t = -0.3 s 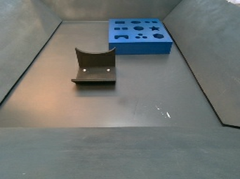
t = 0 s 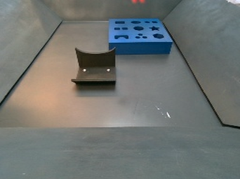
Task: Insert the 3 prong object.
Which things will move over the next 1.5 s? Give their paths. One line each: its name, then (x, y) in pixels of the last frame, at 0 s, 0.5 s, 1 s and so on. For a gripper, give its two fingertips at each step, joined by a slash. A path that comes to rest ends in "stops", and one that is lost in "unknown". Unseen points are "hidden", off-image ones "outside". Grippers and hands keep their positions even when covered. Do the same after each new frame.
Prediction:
red three-prong peg: (138, 1) (147, 9) (142, 17) (143, 21)
robot gripper: outside (138, 3)/(157, 3) (133, 15)/(152, 15) (134, 20)/(152, 20)

